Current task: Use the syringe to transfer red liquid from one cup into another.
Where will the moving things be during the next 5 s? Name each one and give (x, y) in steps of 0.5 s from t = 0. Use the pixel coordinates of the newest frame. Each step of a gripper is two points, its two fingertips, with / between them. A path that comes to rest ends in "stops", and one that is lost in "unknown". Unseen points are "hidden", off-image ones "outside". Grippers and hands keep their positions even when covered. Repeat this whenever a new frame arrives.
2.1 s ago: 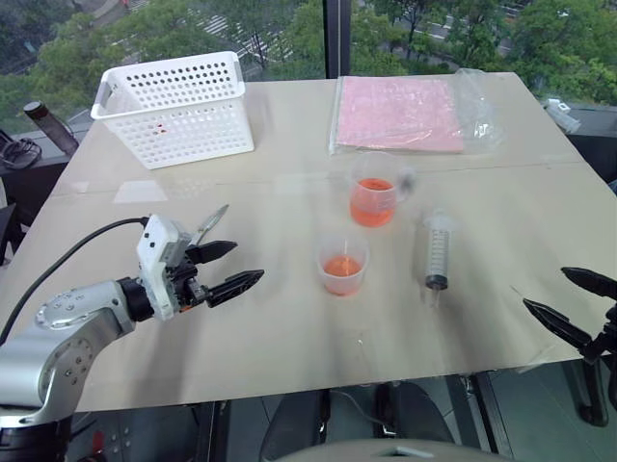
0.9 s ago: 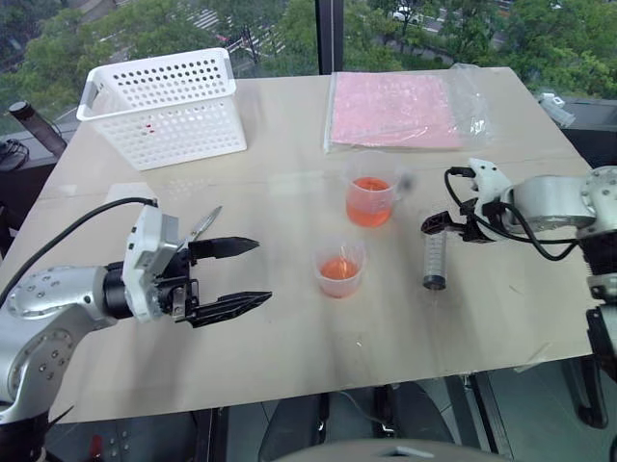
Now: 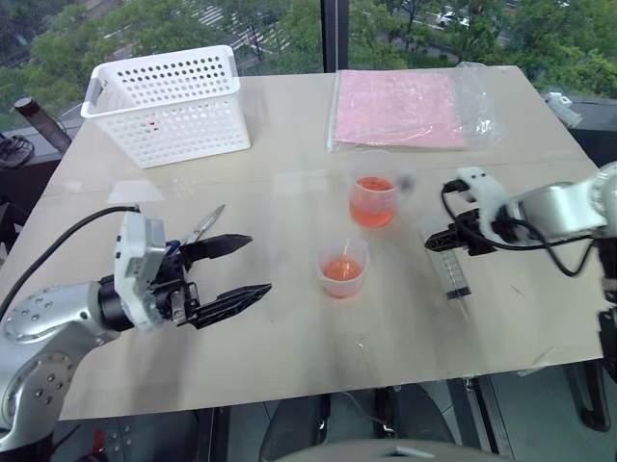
large clear plastic syringe: (446, 264) (428, 187) (392, 119) (365, 157) (363, 160) (361, 163) (360, 164) (358, 156) (358, 159) (356, 155) (355, 150)
clear measuring cup with red liquid: (375, 190) (375, 188) (369, 187) (367, 187) (366, 187) (364, 187) (359, 190) stops
left gripper: (253, 239)/(272, 285) (255, 177)/(281, 213) (261, 110)/(294, 137) (301, 73)/(335, 96) (324, 80)/(354, 107) (347, 91)/(369, 117) (364, 110)/(369, 121) (356, 100)/(362, 108) (352, 104)/(358, 113) (349, 98)/(355, 106) (346, 91)/(351, 99)
right gripper: (424, 245)/(430, 243) (409, 174)/(427, 167) (377, 113)/(405, 101) (351, 153)/(373, 141) (349, 157)/(370, 142) (347, 162)/(368, 145) (347, 166)/(368, 148) (345, 154)/(365, 137) (345, 156)/(364, 141) stops

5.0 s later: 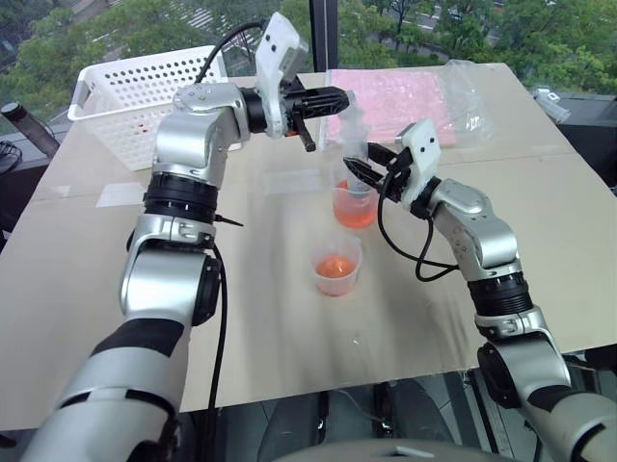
large clear plastic syringe: (355, 150) (373, 113) (381, 100) (388, 85) (357, 139) (336, 201) (335, 212) (334, 218) (330, 215) (326, 223) (326, 213)
left gripper: (346, 91)/(351, 99) (300, 104)/(321, 130) (275, 154)/(290, 187) (258, 185)/(275, 219) (246, 233)/(254, 276) (256, 216)/(264, 260) (287, 180)/(295, 216) (319, 148)/(327, 175) (329, 160)/(335, 167) (323, 172)/(327, 180) (310, 161)/(317, 173)
right gripper: (343, 158)/(362, 143) (357, 118)/(382, 105) (364, 103)/(392, 94) (374, 84)/(405, 76) (344, 141)/(373, 126) (324, 213)/(345, 192) (324, 226)/(343, 202) (323, 231)/(342, 206) (320, 228)/(339, 203) (314, 231)/(333, 204) (312, 220)/(333, 192)

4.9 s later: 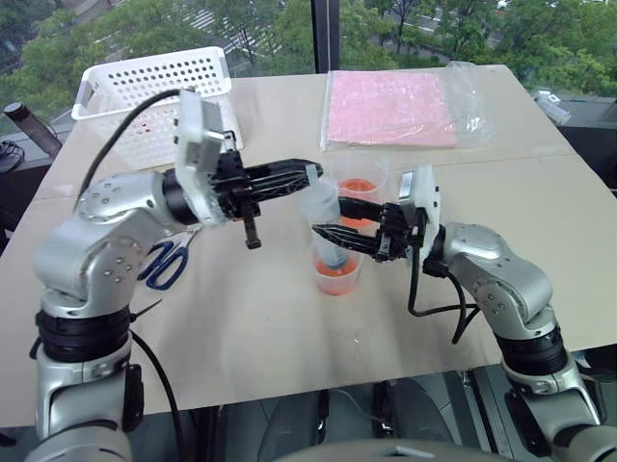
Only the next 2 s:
large clear plastic syringe: (325, 219) (328, 185) (372, 161) (434, 209) (466, 242)
left gripper: (318, 164)/(324, 171) (279, 152)/(289, 178) (280, 206)/(284, 243) (292, 239)/(298, 284) (295, 234)/(303, 280)
right gripper: (311, 227)/(332, 199) (314, 190)/(339, 163) (358, 160)/(387, 142) (419, 200)/(439, 192) (446, 229)/(456, 226)

